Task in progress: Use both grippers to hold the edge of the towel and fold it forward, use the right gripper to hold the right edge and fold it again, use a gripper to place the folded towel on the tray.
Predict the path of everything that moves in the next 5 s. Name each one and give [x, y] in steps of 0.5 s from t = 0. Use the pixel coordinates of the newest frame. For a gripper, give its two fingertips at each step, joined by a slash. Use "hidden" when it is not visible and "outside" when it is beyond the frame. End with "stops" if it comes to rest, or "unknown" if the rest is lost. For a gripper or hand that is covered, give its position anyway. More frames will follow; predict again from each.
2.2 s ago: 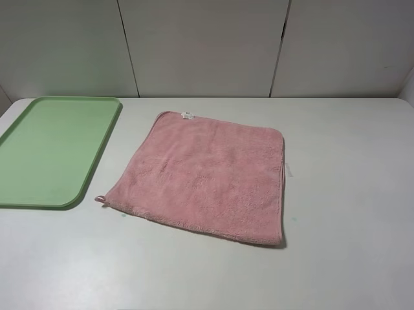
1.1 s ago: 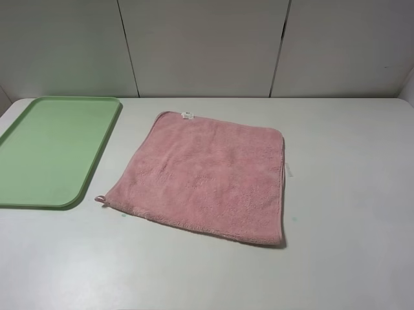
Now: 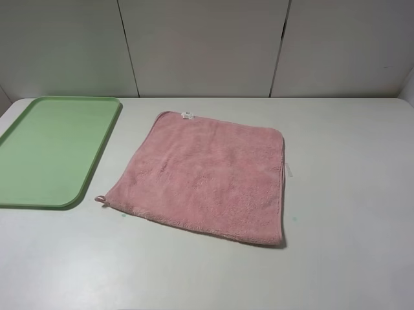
left gripper: outside outside outside [15, 224]/[4, 158] [45, 209]/[41, 155] [77, 204]/[80, 158] [84, 213]/[99, 162] [92, 222]/[119, 166] [99, 226]/[132, 167] [103, 224]/[135, 165] [104, 223]/[136, 164]
right gripper: outside outside outside [340, 169]/[362, 105] [318, 190]/[329, 133] [302, 205]/[308, 154] [298, 205]/[305, 155] [294, 205]/[302, 156] [290, 205]/[298, 156] [284, 209]/[291, 160] [273, 230]/[278, 180]

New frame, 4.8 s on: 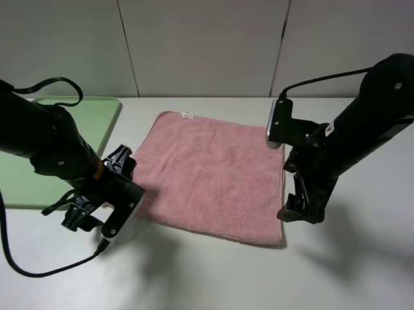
left gripper: [103, 224]/[135, 165] [106, 223]/[137, 164] [108, 221]/[138, 164] [109, 221]/[137, 165] [109, 221]/[133, 170] [109, 220]/[129, 177] [108, 217]/[122, 188] [108, 213]/[116, 197] [107, 211]/[112, 201] [105, 208]/[108, 203] [99, 204]/[103, 199]
right gripper: [278, 216]/[283, 168] [266, 250]/[270, 198] [263, 271]/[264, 219] [259, 270]/[260, 221] [256, 264]/[259, 221] [256, 259]/[259, 224] [256, 250]/[258, 228] [257, 243]/[258, 231] [258, 241]/[259, 233] [260, 235]/[262, 230] [265, 224]/[268, 218]

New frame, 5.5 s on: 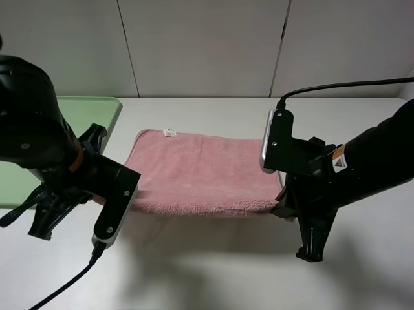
pink towel: [201, 178] [202, 181] [203, 183] [204, 184] [201, 187] [200, 190] [200, 195] [200, 199] [197, 200] [197, 199] [200, 196]
left gripper: [94, 200]/[97, 196] [96, 197]/[99, 192] [98, 194]/[101, 189] [92, 185]/[95, 180] [82, 177]/[84, 172] [82, 176]/[84, 170] [88, 176]/[90, 170] [94, 175]/[96, 170] [101, 171]/[103, 166] [111, 166]/[114, 162] [114, 165]/[117, 160]
right gripper: [271, 212]/[275, 206] [285, 212]/[289, 206] [299, 212]/[303, 206] [303, 204]/[307, 197] [307, 203]/[311, 196] [307, 199]/[311, 192] [301, 193]/[304, 186] [295, 186]/[298, 180] [281, 181]/[284, 175] [272, 174]/[275, 169] [272, 163]/[275, 158]

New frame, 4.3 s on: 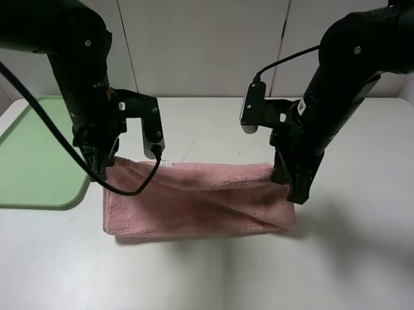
pink towel: [195, 200] [199, 197] [202, 194] stops
left gripper: [110, 167]/[113, 162] [113, 166]/[116, 161] [116, 164]/[119, 159] [118, 167]/[120, 155] [120, 170]/[122, 151] [122, 172]/[124, 148] [126, 171]/[127, 146] [132, 171]/[126, 146] [125, 171]/[119, 146] [108, 153]/[101, 129] [62, 145]/[43, 122]
right gripper: [272, 180]/[274, 174] [272, 166]/[275, 161] [272, 159]/[275, 153] [269, 160]/[273, 149] [266, 162]/[271, 145] [263, 163]/[269, 141] stops

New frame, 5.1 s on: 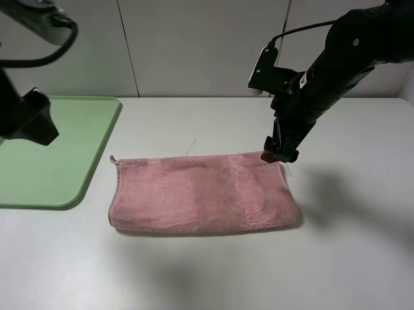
right gripper: [262, 160]/[268, 139] [262, 159]/[268, 139] [261, 158]/[268, 138] [261, 158]/[267, 137] [260, 157]/[267, 136] [259, 156]/[266, 136] [259, 156]/[265, 135] [260, 161]/[265, 139] [263, 181]/[269, 158] [264, 193]/[271, 170] [263, 197]/[270, 176]

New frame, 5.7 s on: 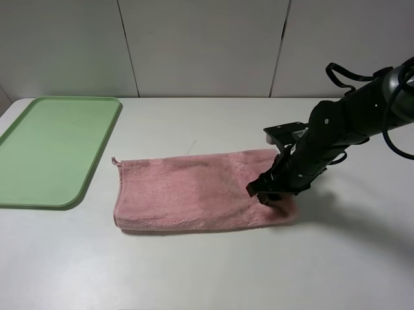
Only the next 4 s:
pink towel: [206, 192] [211, 193] [236, 196] [280, 191] [317, 184] [317, 182] [306, 182] [288, 184] [272, 185]
right gripper: [262, 202]/[269, 185] [270, 204]/[274, 197] [296, 202]/[299, 194] [340, 186]/[343, 179] [378, 178]/[380, 171] [369, 170]/[371, 162] [347, 165]/[349, 158] [309, 166]/[311, 159] [279, 170]/[280, 163]

